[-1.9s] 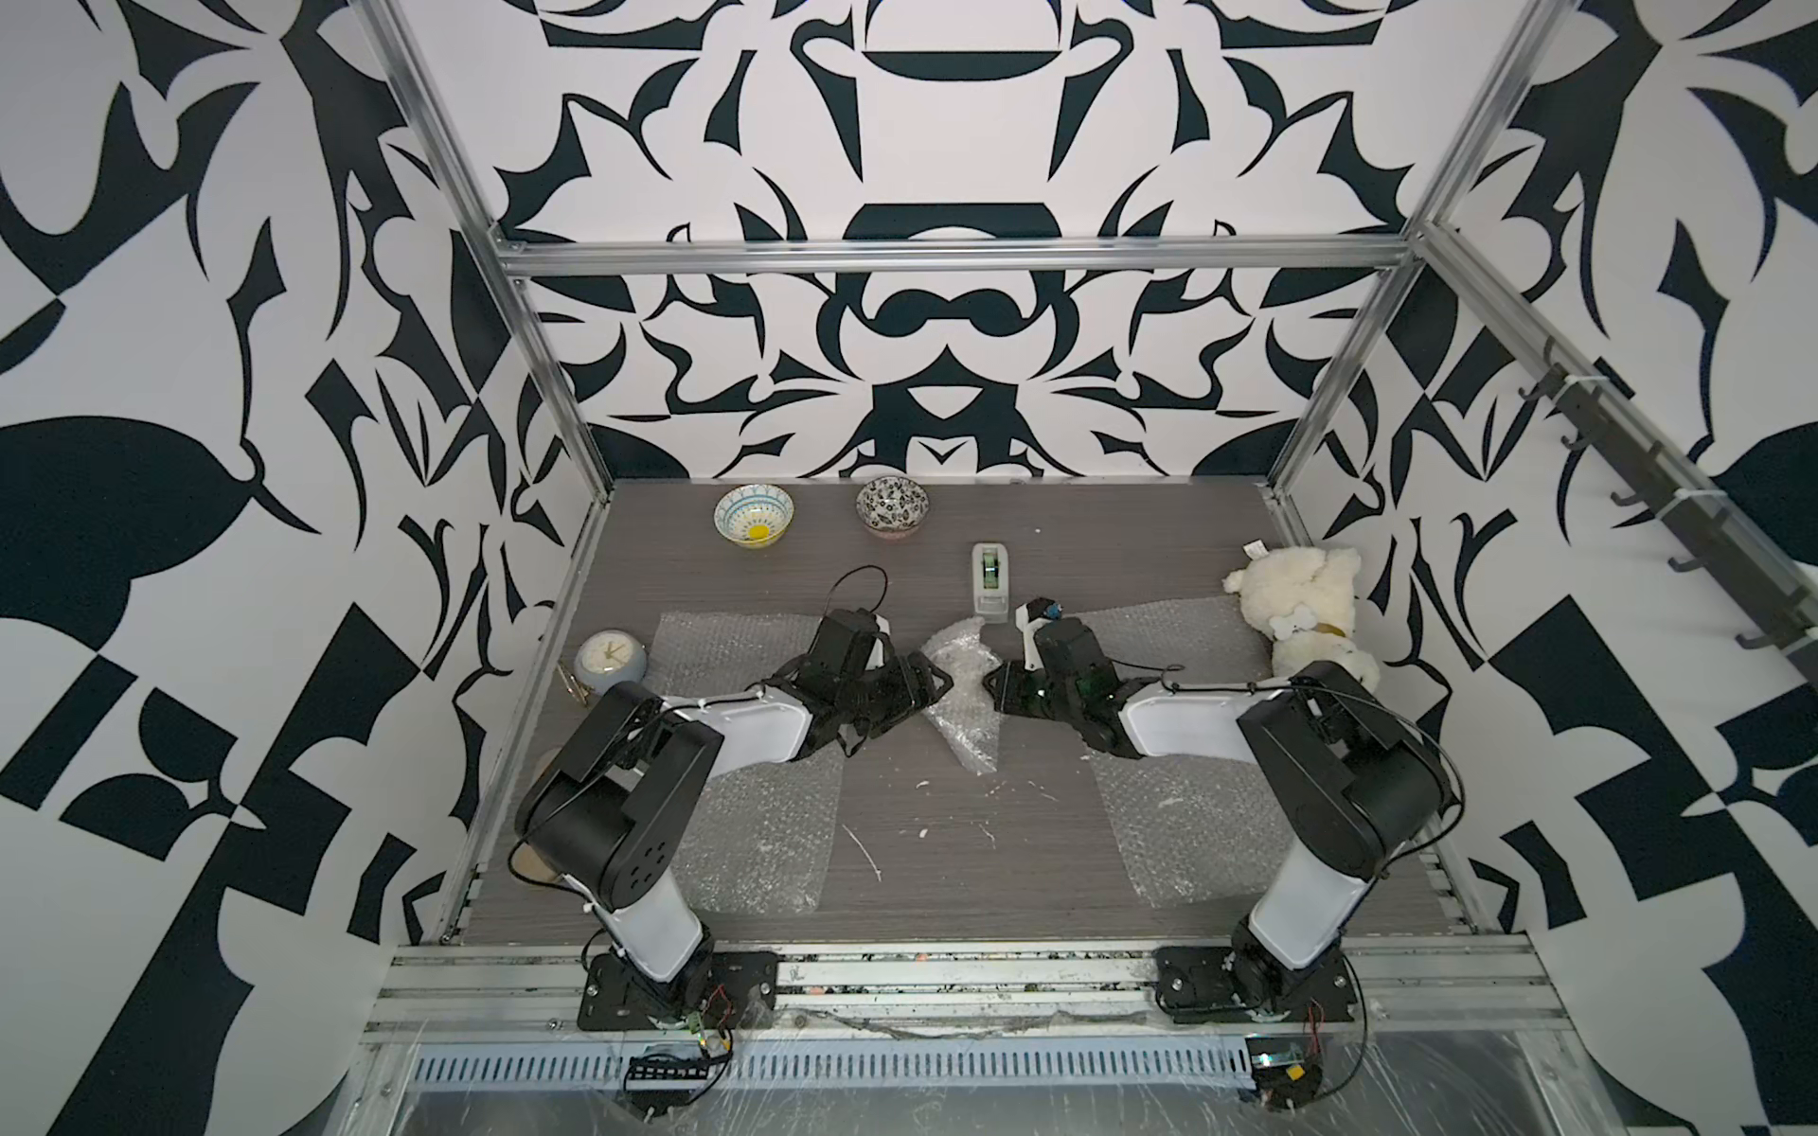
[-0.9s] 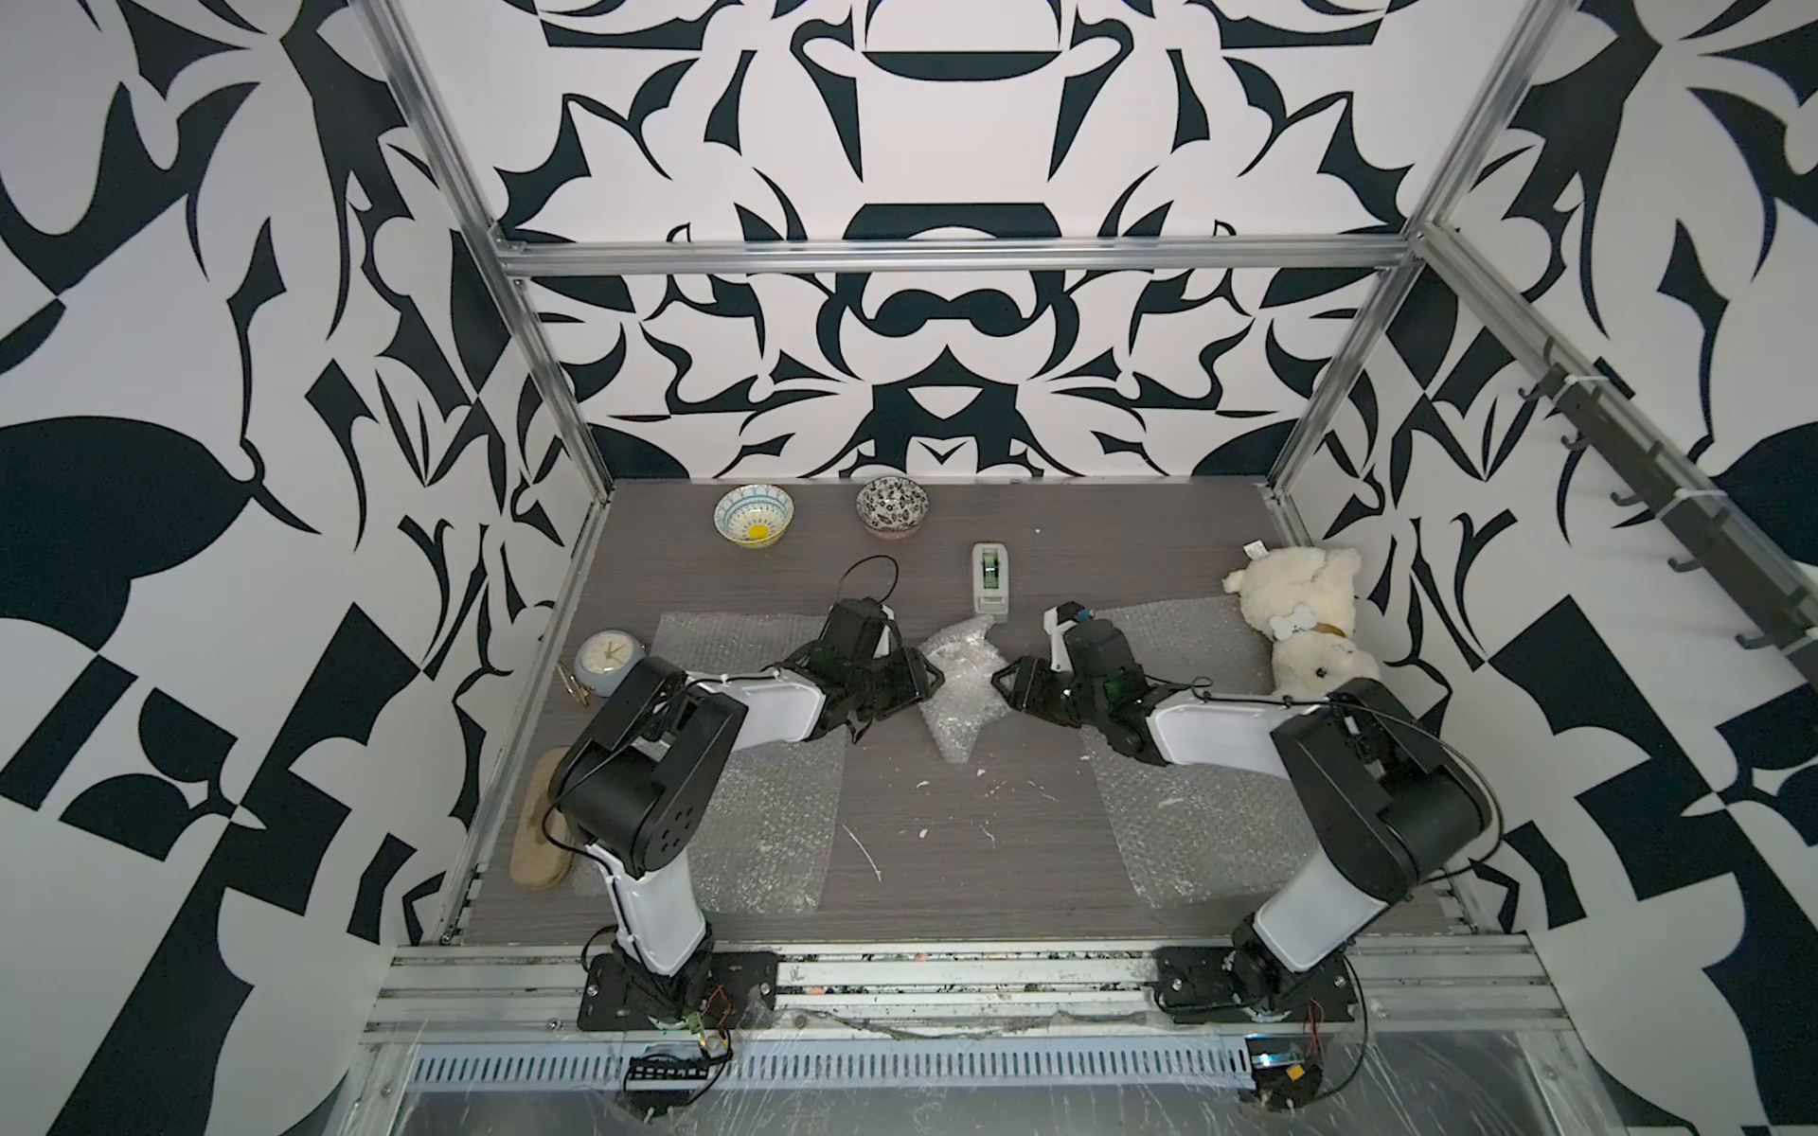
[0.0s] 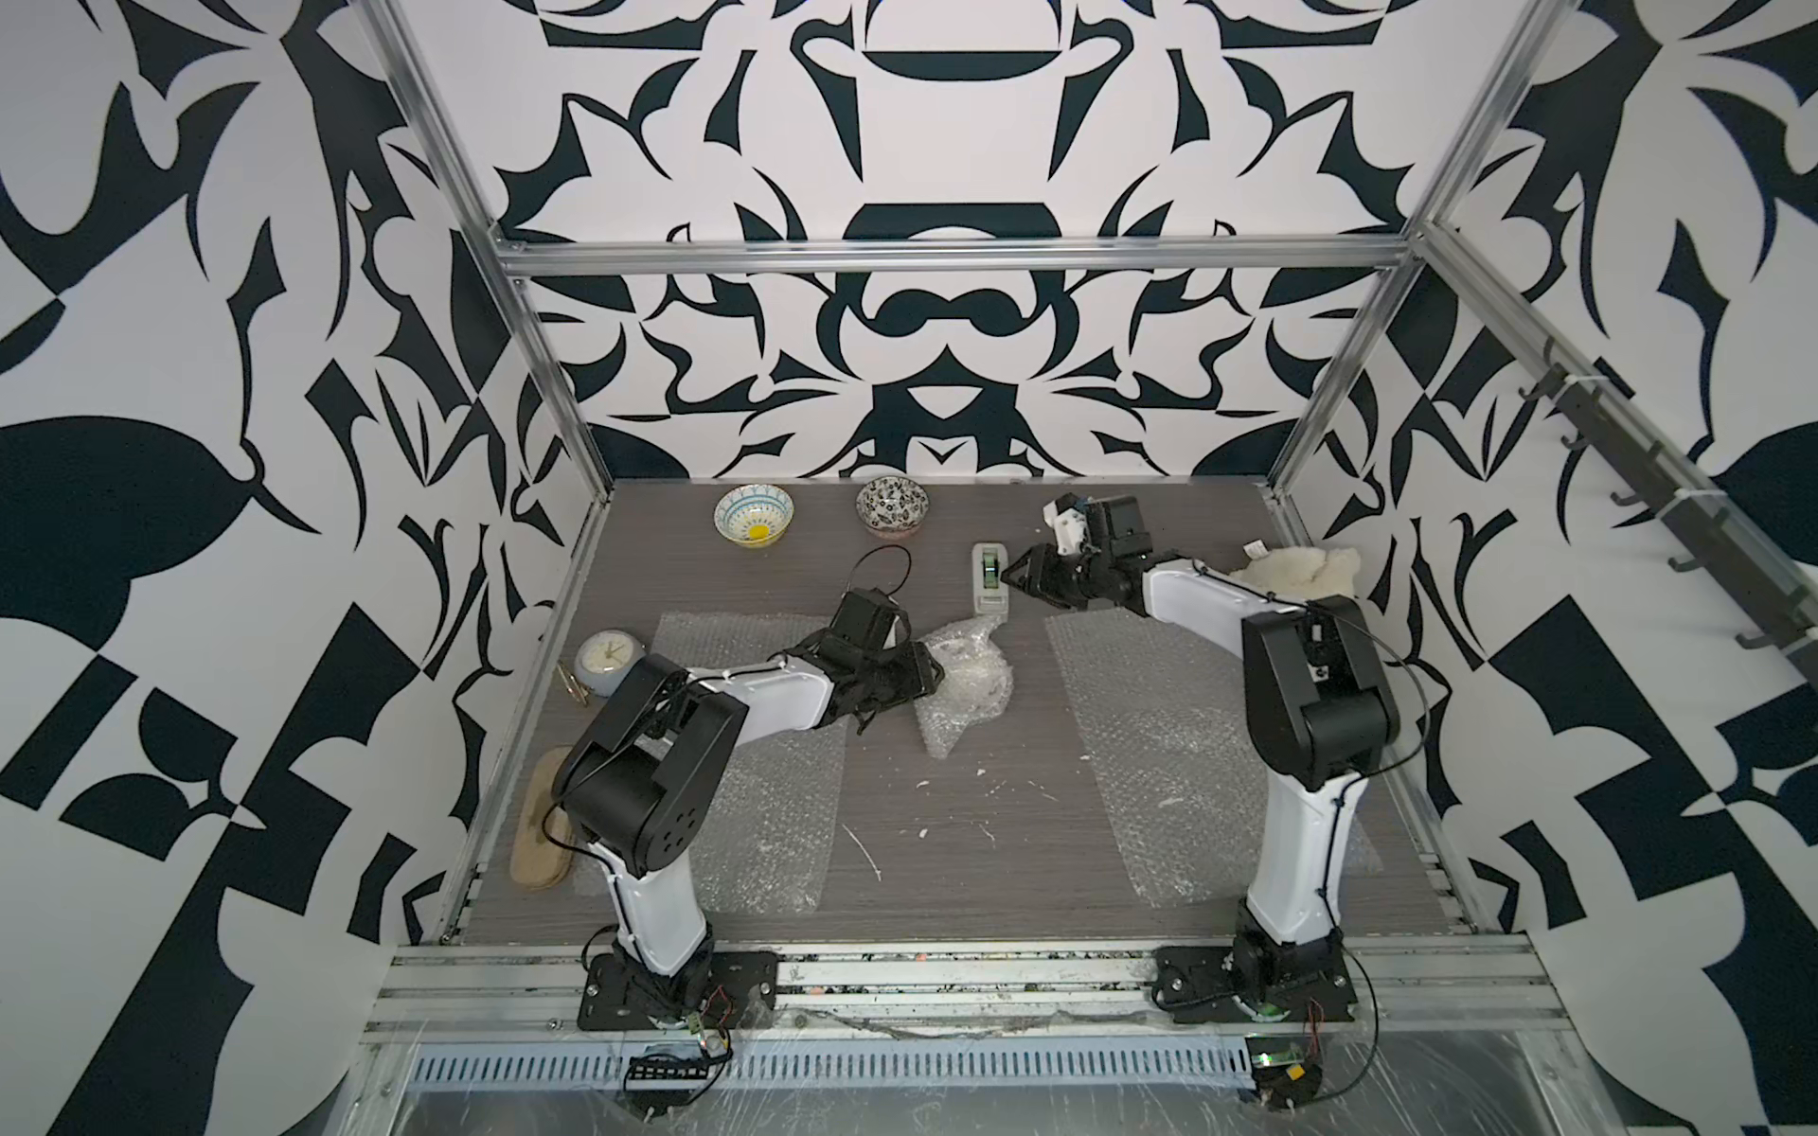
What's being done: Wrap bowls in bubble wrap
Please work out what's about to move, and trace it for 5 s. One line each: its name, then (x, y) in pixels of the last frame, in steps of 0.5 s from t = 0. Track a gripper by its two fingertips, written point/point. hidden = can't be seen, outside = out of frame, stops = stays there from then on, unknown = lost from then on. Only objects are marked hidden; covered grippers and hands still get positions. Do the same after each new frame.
robot's left gripper: (915, 685)/(944, 674) (920, 691)/(948, 679) (932, 688)/(949, 680) (906, 690)/(919, 685) stops
robot's right gripper: (1002, 578)/(1017, 585) (995, 589)/(1006, 595) (994, 572)/(1007, 578) (993, 579)/(1007, 586) (977, 582)/(991, 589) (981, 584)/(988, 589) (985, 587)/(985, 587) (984, 587)/(984, 587) (986, 597)/(986, 597) (994, 643)/(994, 643) (998, 649)/(998, 649)

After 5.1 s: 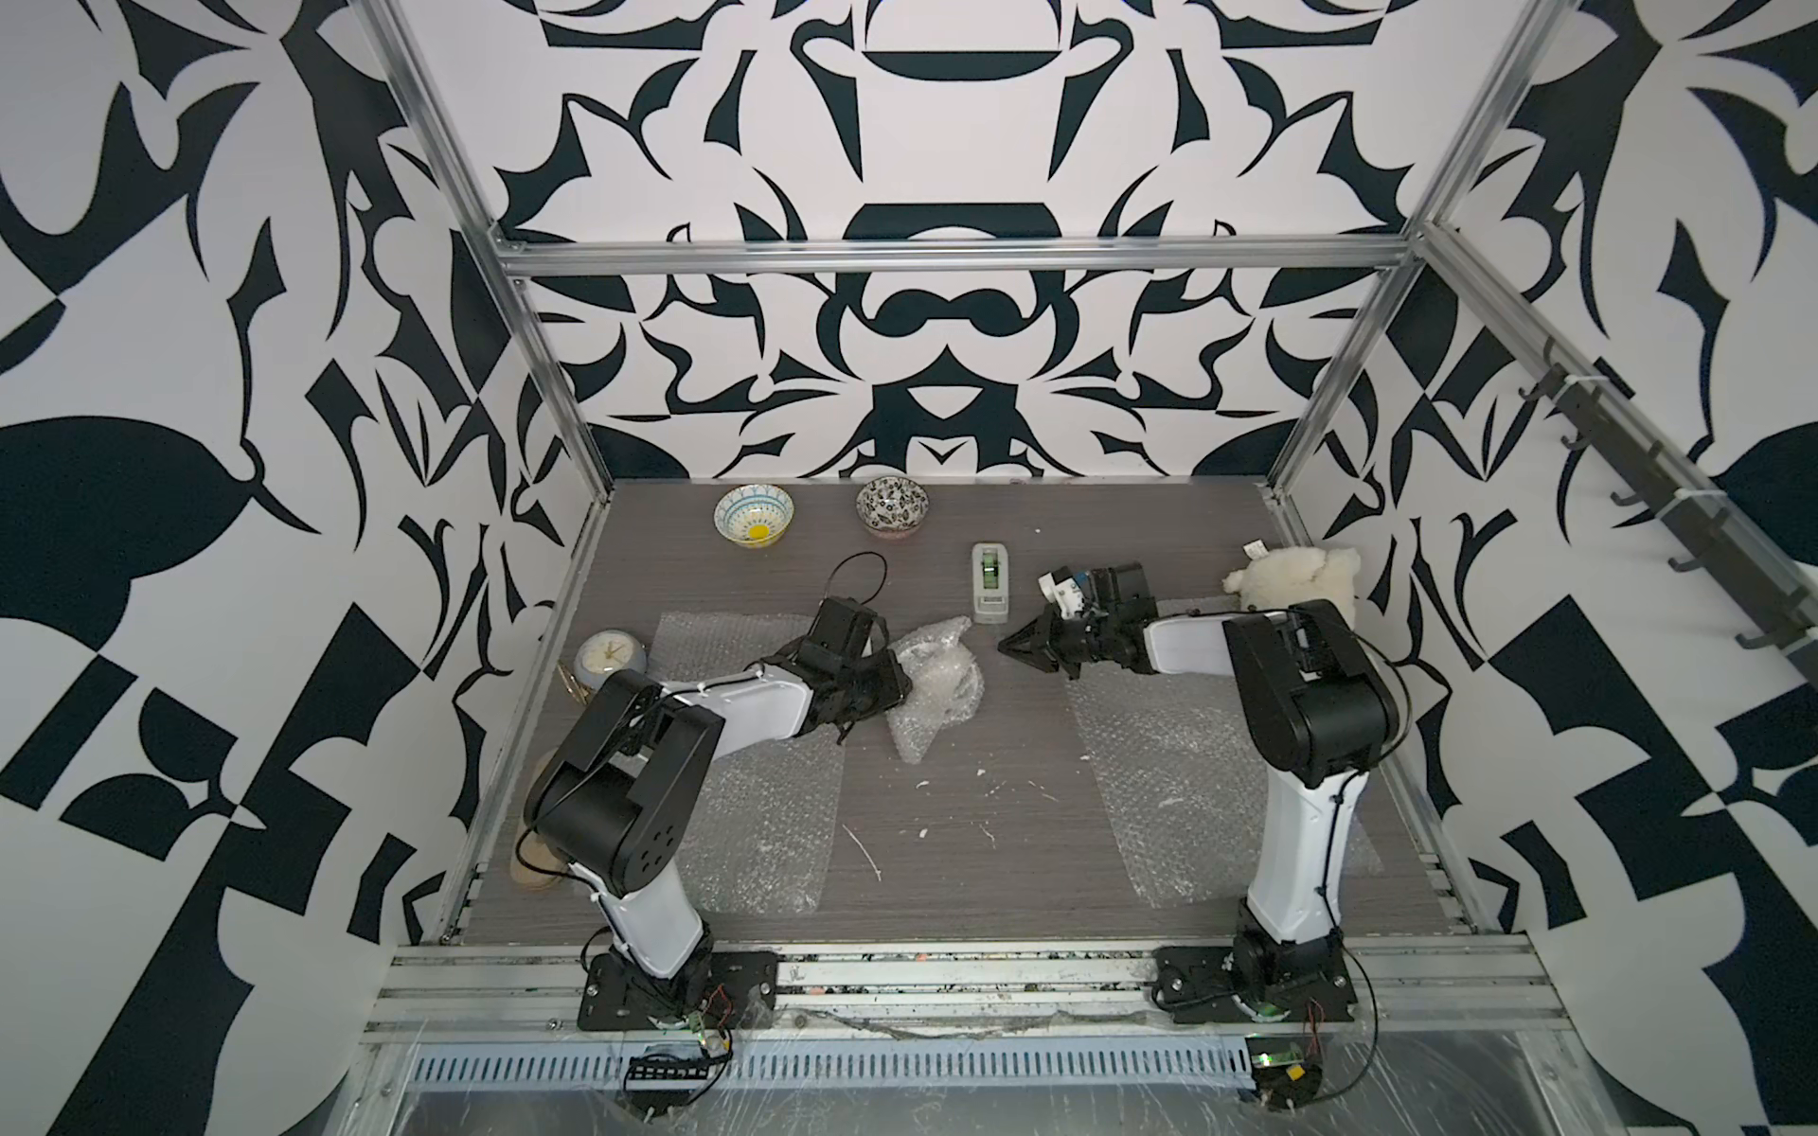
robot's left gripper: (894, 691)/(909, 684) (894, 691)/(909, 684) (894, 690)/(909, 684) (897, 684)/(913, 678) (897, 684)/(913, 678) (899, 684)/(917, 679) (899, 685)/(917, 680) (894, 681)/(917, 676) (898, 640)/(918, 636) (922, 650)/(937, 647) (921, 649)/(937, 646)
robot's right gripper: (999, 649)/(999, 649) (1009, 659)/(1009, 659) (1012, 661)/(1012, 661) (999, 644)/(999, 644) (949, 667)/(949, 667) (960, 682)/(960, 682) (958, 694)/(958, 694) (964, 702)/(964, 702) (964, 700)/(964, 700) (968, 690)/(968, 690) (971, 665)/(971, 665)

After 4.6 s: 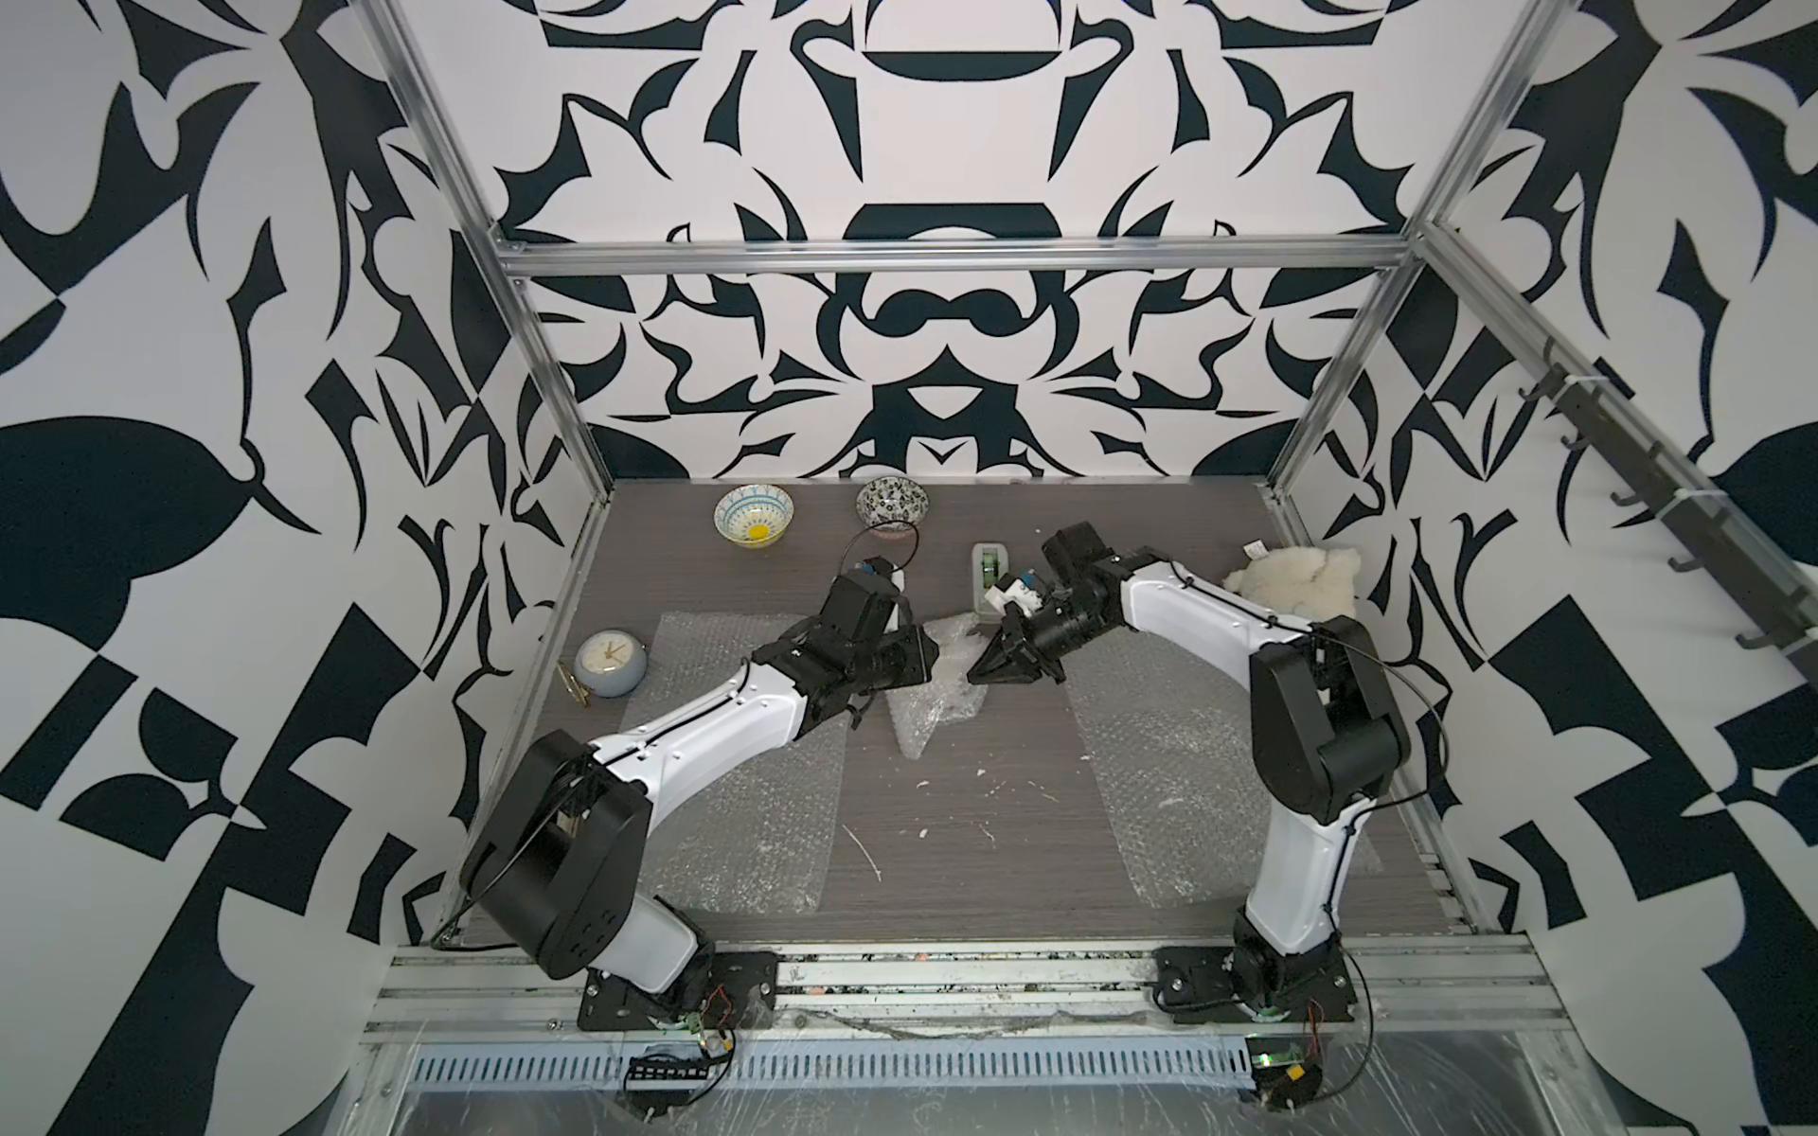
robot's left gripper: (921, 652)/(937, 650) (920, 649)/(936, 646) (923, 650)/(938, 647) (942, 662)/(956, 658) stops
robot's right gripper: (970, 679)/(970, 679) (970, 671)/(970, 671) (968, 678)/(968, 678) (968, 681)/(968, 681) (973, 679)/(973, 679) (979, 689)/(979, 689) (982, 689)/(983, 690) (993, 699)/(997, 702) (989, 693)/(990, 693) (980, 692)/(981, 693) (1012, 677)/(1027, 688)

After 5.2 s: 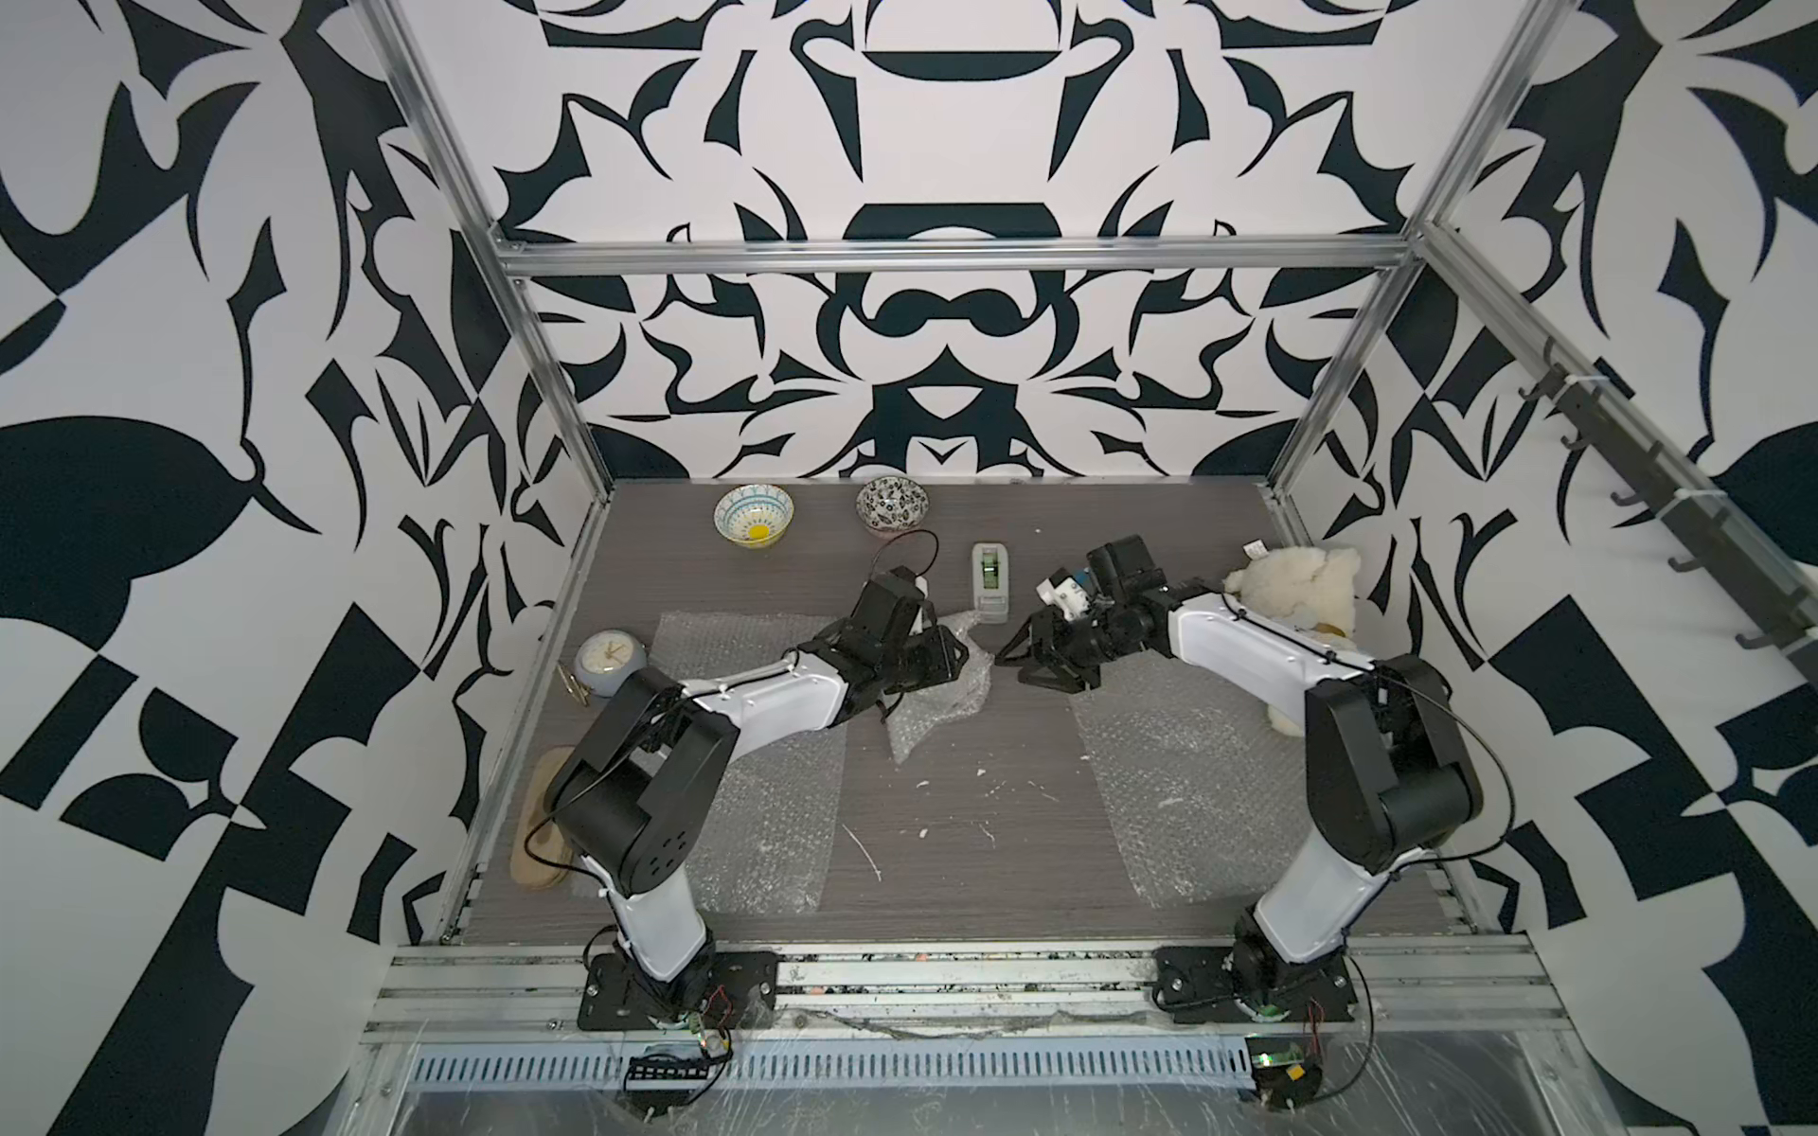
bubble-wrapped bowl bundle: (940, 682) (937, 682) (941, 677) (944, 672) (1012, 595) (1097, 525) (1114, 521) stops
bubble wrap sheet: (736, 755) (736, 755) (736, 755) (736, 755) (736, 755) (736, 755) (736, 755) (736, 755) (757, 752) (815, 743) (829, 738)
robot's left gripper: (945, 658)/(965, 652) (934, 645)/(958, 639) (931, 646)/(955, 640) (926, 655)/(950, 648) (873, 644)/(899, 636) (867, 666)/(895, 658) (860, 674)/(889, 665) (814, 671)/(846, 660) (788, 751)/(822, 738) (877, 727)/(910, 715) (914, 700)/(948, 686)
robot's right gripper: (996, 662)/(1018, 678) (968, 672)/(990, 691) (958, 675)/(975, 690) (967, 688)/(970, 690) (1018, 629)/(1021, 632) (1147, 528)/(1150, 531) (1136, 533)/(1149, 548) (1155, 487)/(1175, 509) (1081, 566)/(1107, 583) (1068, 584)/(1094, 598) (1030, 588)/(1055, 600)

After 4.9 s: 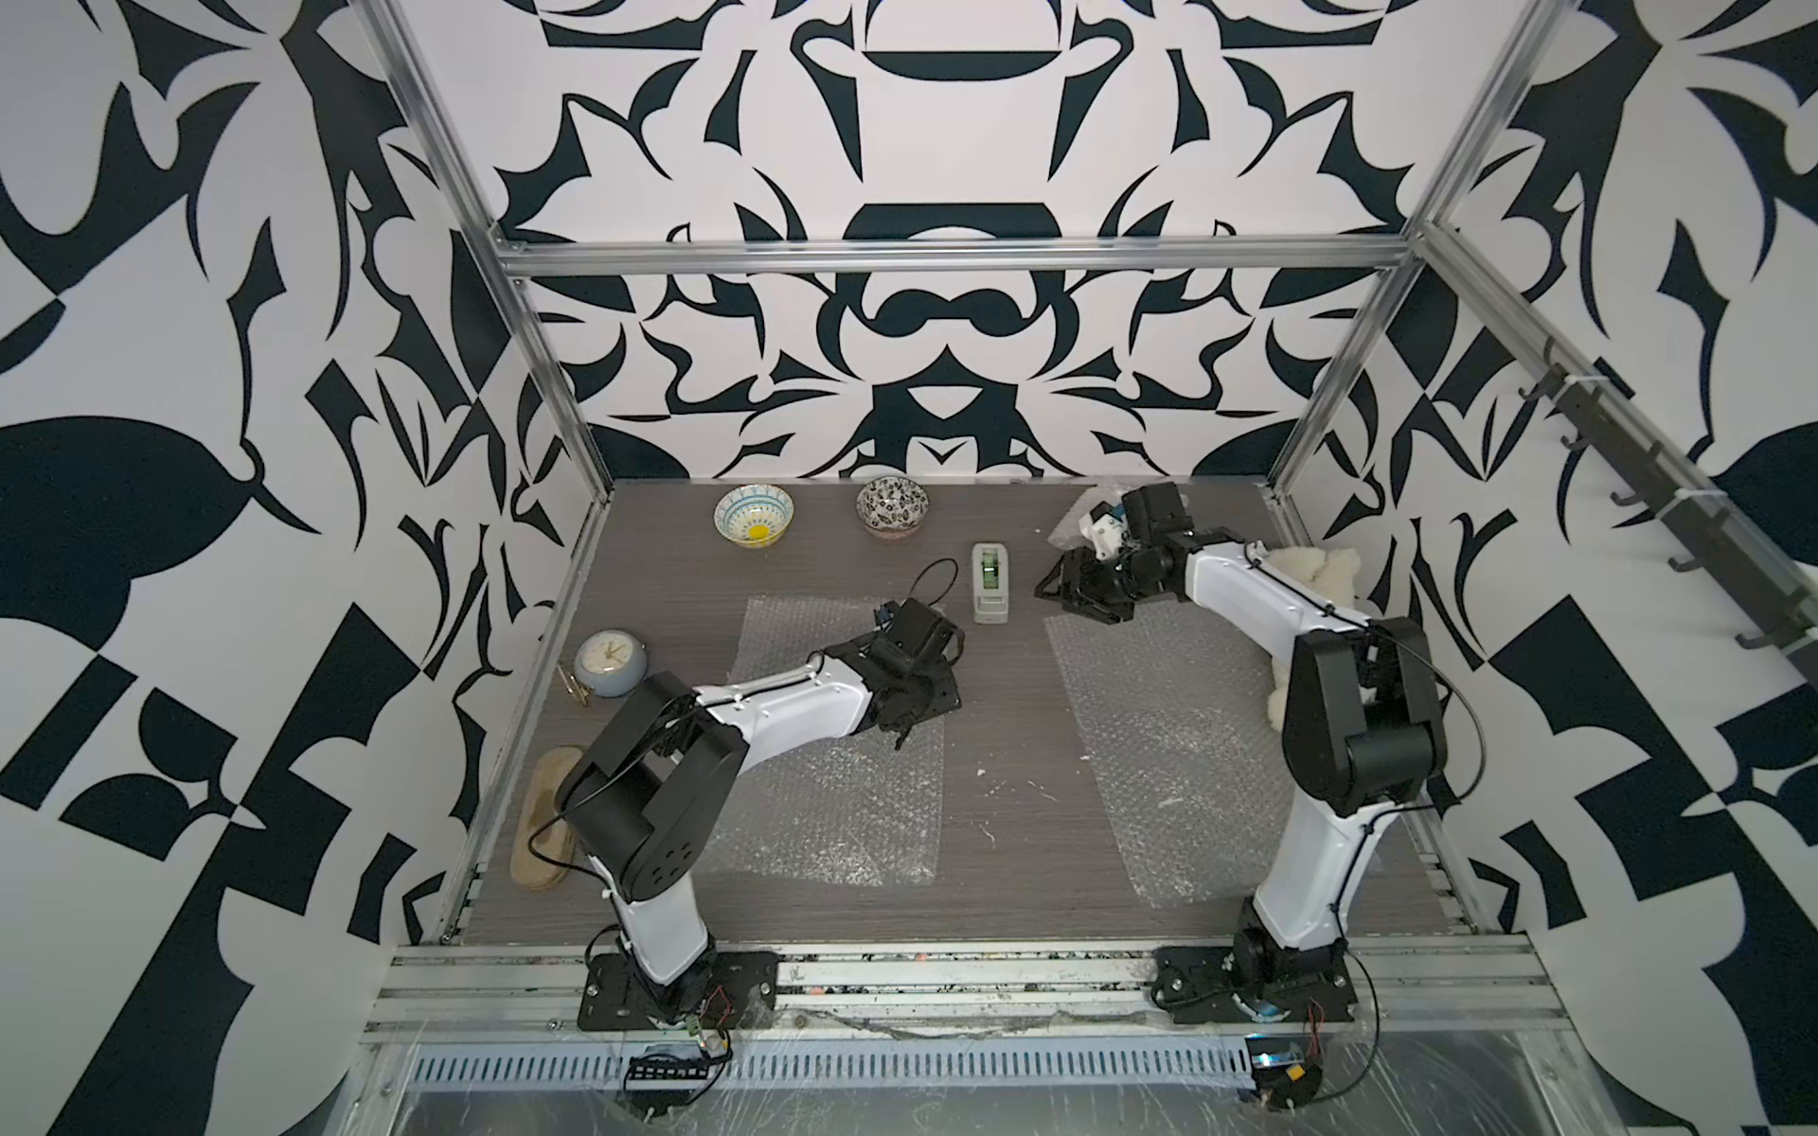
black-and-white patterned bowl: (892, 506) (892, 506) (892, 506) (890, 506) (889, 514) (908, 508) (920, 571) (906, 652) (885, 694) stops
bubble wrap sheet: (829, 738) (829, 738) (829, 738) (829, 738) (829, 738) (838, 738) (868, 742) (883, 744) stops
robot's left gripper: (919, 701)/(951, 688) (778, 708)/(817, 686) (730, 756)/(769, 730) (739, 750)/(778, 724) (738, 750)/(776, 724) (698, 754)/(735, 723) (750, 766)/(781, 737) (749, 761)/(786, 729) (738, 737)/(776, 706) stops
robot's right gripper: (1036, 592)/(1061, 605) (942, 537)/(968, 544) (919, 522)/(942, 531) (908, 509)/(926, 520) (909, 529)/(911, 530) (926, 511)/(928, 512) (948, 573)/(950, 574) (923, 668)/(926, 668) (915, 685)/(918, 684) stops

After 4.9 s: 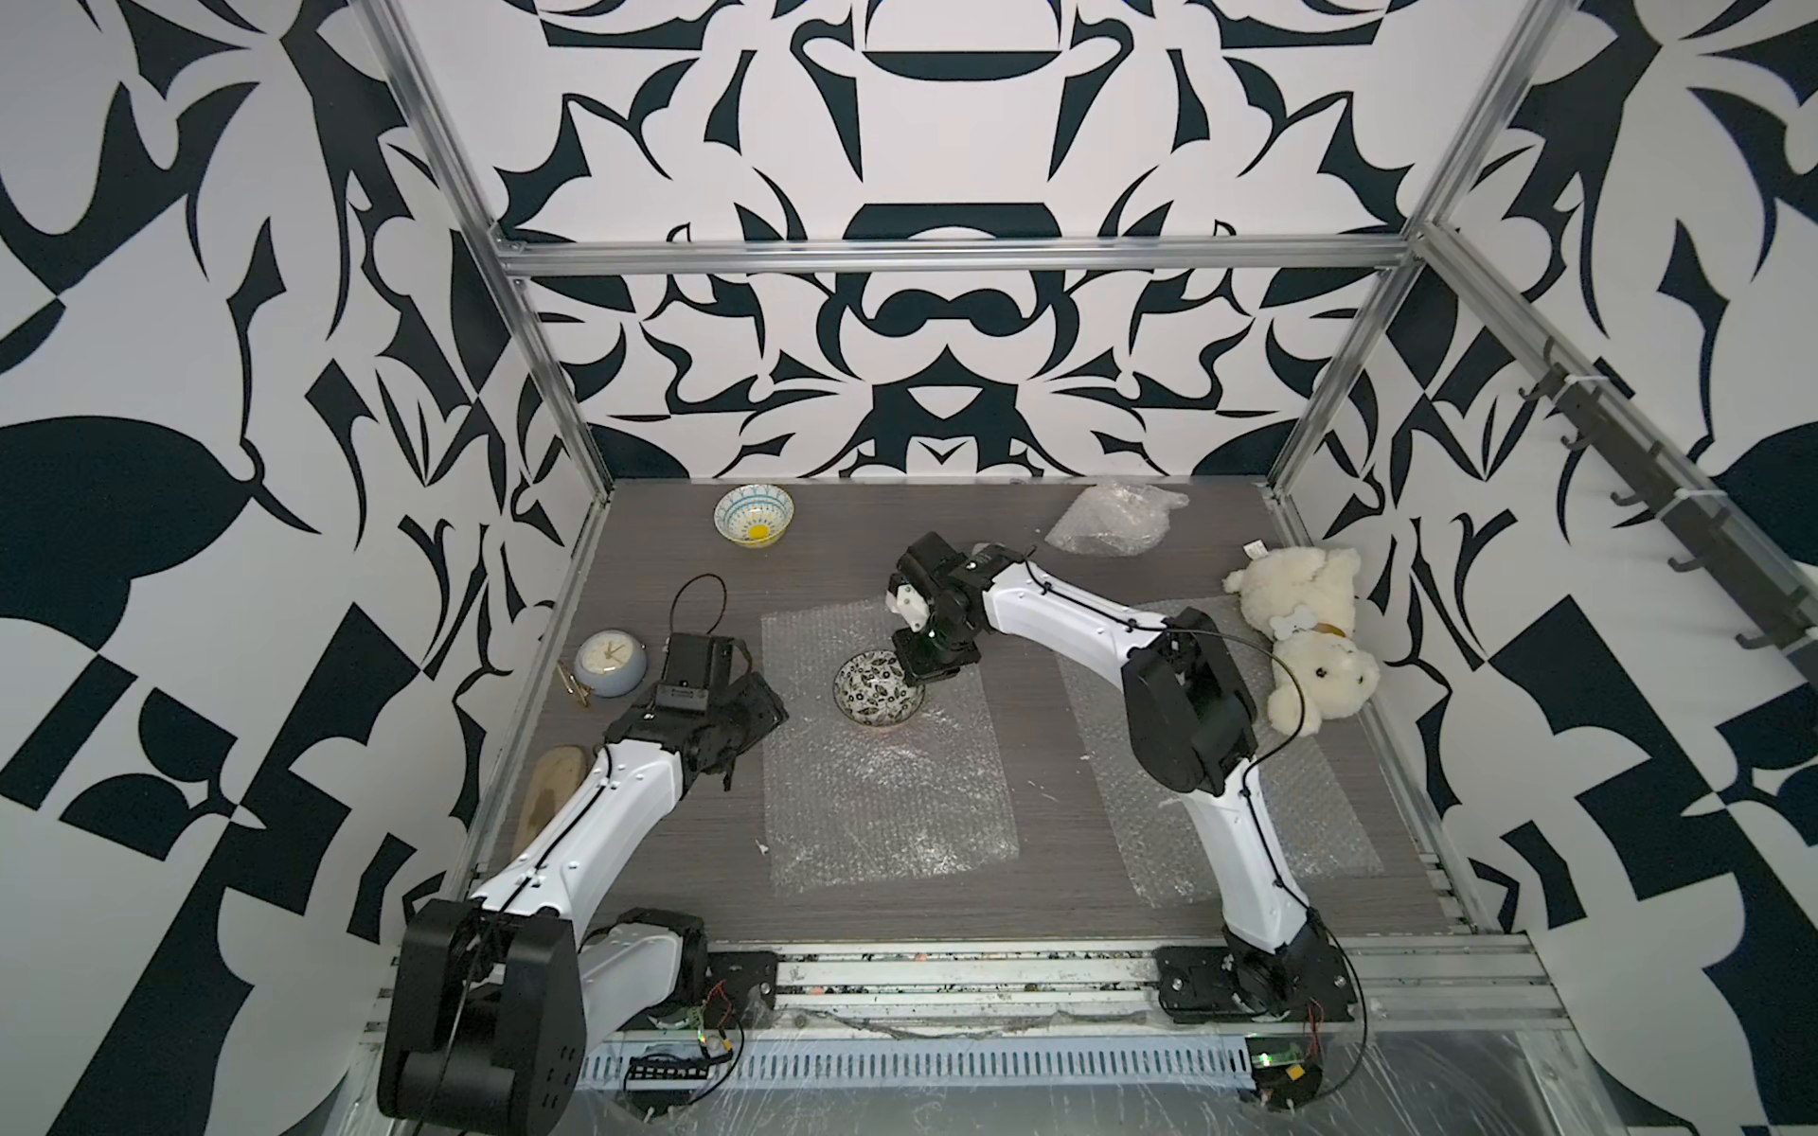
robot's left gripper: (740, 732)/(778, 702) (744, 728)/(781, 698) (766, 725)/(804, 699) (773, 726)/(812, 701) (776, 725)/(815, 700) (776, 703)/(815, 675) (791, 694)/(827, 661) (821, 717)/(856, 689) stops
robot's right gripper: (907, 682)/(910, 681) (901, 656)/(920, 651) (935, 579)/(957, 576) (926, 603)/(948, 599) (933, 603)/(933, 603) (889, 620)/(889, 620) (872, 700)/(872, 700) (864, 708)/(873, 704) (870, 674)/(890, 670) (893, 644)/(913, 634) (892, 673)/(912, 658)

